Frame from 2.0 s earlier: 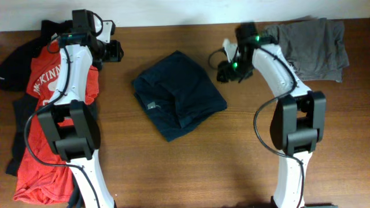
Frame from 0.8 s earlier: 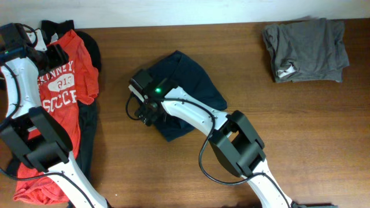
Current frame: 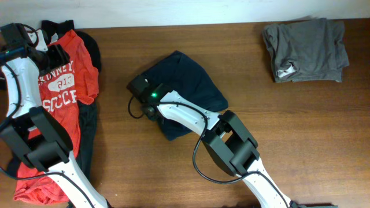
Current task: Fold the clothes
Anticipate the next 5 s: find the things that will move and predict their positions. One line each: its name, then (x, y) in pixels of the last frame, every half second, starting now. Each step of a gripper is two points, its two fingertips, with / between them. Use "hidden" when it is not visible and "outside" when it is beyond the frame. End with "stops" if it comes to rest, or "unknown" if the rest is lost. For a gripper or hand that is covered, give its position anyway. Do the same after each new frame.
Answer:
folded navy blue shorts: (180, 95) (200, 93) (213, 82) (258, 57) (304, 32) (299, 30) (289, 36) (295, 38) (300, 40) (308, 42) (309, 45)
robot's left gripper: (53, 63)/(68, 56) (58, 69)/(73, 61) (65, 66)/(80, 59) (74, 64)/(89, 57) (84, 61)/(99, 56) (87, 60)/(103, 55) stops
robot's right gripper: (156, 107)/(163, 102) (179, 98)/(179, 97) (210, 54)/(210, 54) (262, 24)/(263, 24) (321, 2)/(322, 2) outside (296, 14)/(297, 14) (315, 17)/(315, 17) (330, 24)/(331, 24) (325, 29)/(347, 34) (329, 16)/(339, 18)

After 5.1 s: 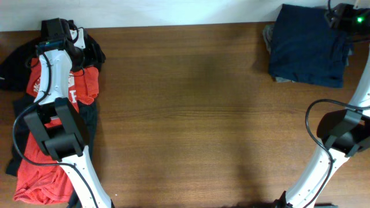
robot's left gripper: (86, 61)/(104, 55) (86, 61)/(104, 55) (86, 61)/(104, 55) (97, 59)/(115, 54) (94, 59)/(117, 54) stops
robot's right gripper: (325, 15)/(335, 17) (335, 21)/(335, 21) (319, 43)/(319, 43) (311, 23)/(316, 23) (288, 45)/(290, 45) (282, 58)/(288, 59) (271, 23)/(299, 27) (196, 37)/(223, 35) outside (273, 76)/(310, 68) (263, 126)/(293, 122)

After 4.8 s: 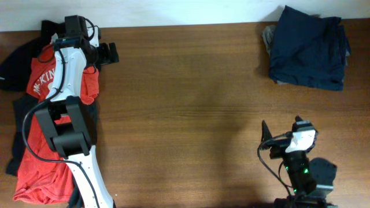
robot's left gripper: (93, 60)/(117, 54) (93, 60)/(117, 54) (93, 60)/(117, 54) (92, 60)/(116, 54) (61, 24)/(95, 21) (63, 83)/(102, 83) (87, 112)/(121, 115) (97, 128)/(128, 131) (95, 131)/(127, 133) stops
robot's right gripper: (264, 122)/(295, 118) (263, 128)/(294, 125) stops

